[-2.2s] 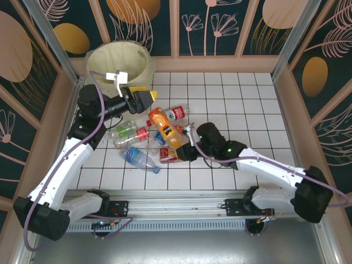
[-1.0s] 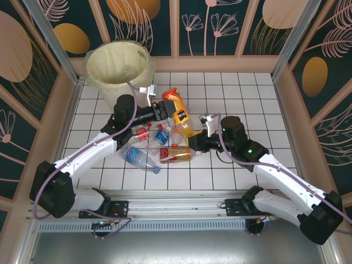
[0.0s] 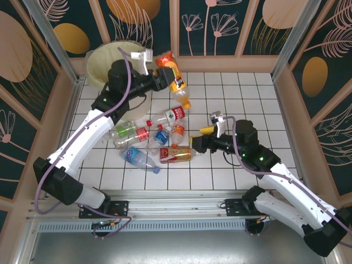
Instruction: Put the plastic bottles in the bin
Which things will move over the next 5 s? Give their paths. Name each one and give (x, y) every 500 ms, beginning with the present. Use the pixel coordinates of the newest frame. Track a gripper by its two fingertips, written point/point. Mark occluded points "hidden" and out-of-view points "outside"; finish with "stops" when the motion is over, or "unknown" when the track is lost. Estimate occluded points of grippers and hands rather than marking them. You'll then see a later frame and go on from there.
orange juice bottle with yellow cap: (174, 80) (135, 48) (115, 45) (117, 57) (117, 68) (114, 69) (112, 70) stops
robot's left gripper: (167, 71)/(175, 70) (124, 42)/(136, 39) (104, 40)/(116, 36) (113, 58)/(125, 55) (108, 63)/(124, 57) (94, 54)/(115, 47) (127, 83)/(141, 85) (134, 103)/(146, 107) (135, 104)/(145, 111) stops
robot's right gripper: (190, 138)/(200, 131) (191, 138)/(202, 131) (191, 138)/(202, 132) (189, 139)/(201, 133) (188, 140)/(199, 135) (185, 143)/(197, 138) (177, 159)/(190, 151) (170, 162)/(183, 147) (172, 162)/(183, 147) (172, 164)/(182, 151) (173, 167)/(182, 156)

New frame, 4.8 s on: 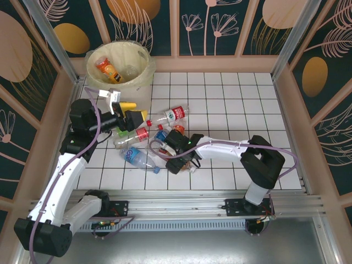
red and gold label bottle: (177, 161) (175, 161) (181, 153) (186, 144) (192, 134) (193, 131) (191, 131) (191, 131) (191, 130) (190, 114) (169, 78)
robot's left gripper: (136, 105)/(146, 111) (138, 106)/(147, 112) (143, 108)/(151, 115) (163, 115)/(168, 123) (176, 116)/(179, 123) (180, 116)/(182, 121) (187, 115)/(187, 121) (189, 116)/(189, 120) (190, 116)/(190, 119) (190, 101)/(194, 106) (165, 64)/(176, 68)
robot's right gripper: (172, 167)/(182, 154) (174, 167)/(182, 157) (180, 160)/(188, 152) (187, 139)/(195, 136) (193, 134)/(197, 131) (193, 136)/(195, 133) (192, 137)/(192, 133) (191, 137)/(191, 133) (190, 138)/(191, 133) (195, 137)/(200, 130) (203, 127)/(215, 121)

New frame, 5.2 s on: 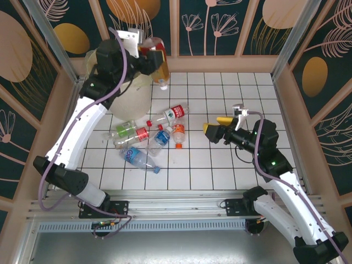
red and gold label bottle: (156, 62) (118, 45) (122, 52) (125, 58) (125, 64) (126, 71) (127, 74) stops
blue bottle with blue cap: (139, 160) (139, 160) (139, 160) (139, 160) (139, 160) (139, 160) (139, 160) (139, 160) (139, 160) (139, 160) (148, 152)
robot's left gripper: (148, 49)/(160, 52) (105, 35)/(118, 32) (105, 45)/(115, 39) (108, 54)/(118, 46) (105, 53)/(119, 43) (104, 42)/(122, 39) (122, 79)/(135, 83) (121, 105)/(135, 108) stops
robot's right gripper: (204, 124)/(217, 119) (203, 126)/(215, 120) (189, 136)/(201, 129) (189, 135)/(201, 128) (189, 136)/(201, 129) (183, 145)/(195, 137) (165, 163)/(174, 154) (154, 169)/(162, 160) (148, 173)/(156, 165) (149, 173)/(154, 167) (157, 172)/(161, 167)

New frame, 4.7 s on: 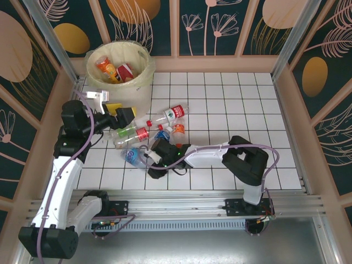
blue bottle with blue cap: (140, 161) (153, 147) (169, 124) (173, 119) (174, 113) (174, 99) (161, 65) (131, 41) (121, 49) (127, 57) (131, 59)
robot's left gripper: (122, 105)/(135, 108) (126, 105)/(137, 108) (145, 111)/(153, 109) (163, 115)/(170, 111) (165, 110)/(169, 107) (161, 102)/(167, 99) (157, 52)/(168, 51) (115, 31)/(130, 28) (109, 42)/(124, 39) (114, 49)/(127, 43) (111, 54)/(125, 46)
robot's right gripper: (151, 173)/(155, 168) (163, 163)/(167, 159) (177, 140)/(182, 137) (177, 140)/(182, 137) (177, 139)/(182, 136) (178, 142)/(189, 132) (188, 138)/(202, 128) (189, 138)/(203, 128) stops

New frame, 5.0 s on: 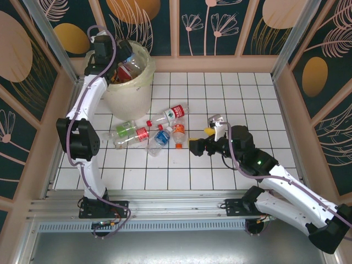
small clear bottle with orange cap: (179, 133) (179, 133) (179, 133) (179, 133) hidden hidden (184, 132) (189, 126) (189, 127) stops
robot's left gripper: (110, 54)/(125, 46) (94, 48)/(111, 37) (109, 66)/(126, 61) (130, 102)/(142, 102) (138, 108)/(148, 112) (143, 110)/(152, 115) (156, 115)/(165, 119) (169, 124)/(178, 122) (182, 126)/(189, 122) (185, 124)/(190, 121) (186, 122)/(191, 120)
robot's right gripper: (189, 140)/(204, 131) (187, 140)/(203, 133) (183, 147)/(197, 141) (174, 142)/(186, 138) (173, 142)/(186, 141) (176, 141)/(186, 140) (184, 142)/(192, 141) (188, 140)/(196, 138) (187, 141)/(195, 139) (186, 143)/(193, 140) (186, 143)/(193, 141)

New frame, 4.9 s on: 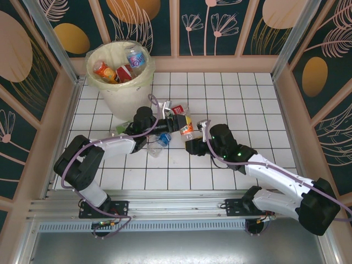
small clear bottle with orange cap: (186, 128) (186, 129) (171, 92) (155, 56) (125, 54) (120, 61) (121, 69) hidden hidden hidden hidden
robot's left gripper: (186, 123)/(191, 121) (186, 122)/(190, 120) (185, 88)/(193, 89) (146, 44)/(158, 44) (108, 41)/(121, 38) (105, 48)/(117, 44) (108, 50)/(120, 47) (106, 50)/(123, 44) (103, 51)/(123, 49) (139, 96)/(155, 100) (151, 124)/(166, 129)
robot's right gripper: (186, 143)/(193, 140) (185, 143)/(194, 140) (188, 142)/(202, 134) (186, 133)/(202, 127) (180, 125)/(196, 119) (183, 120)/(201, 116) (183, 125)/(200, 119) (179, 128)/(195, 122) (179, 132)/(194, 125) (179, 135)/(195, 129) (186, 131)/(201, 128)

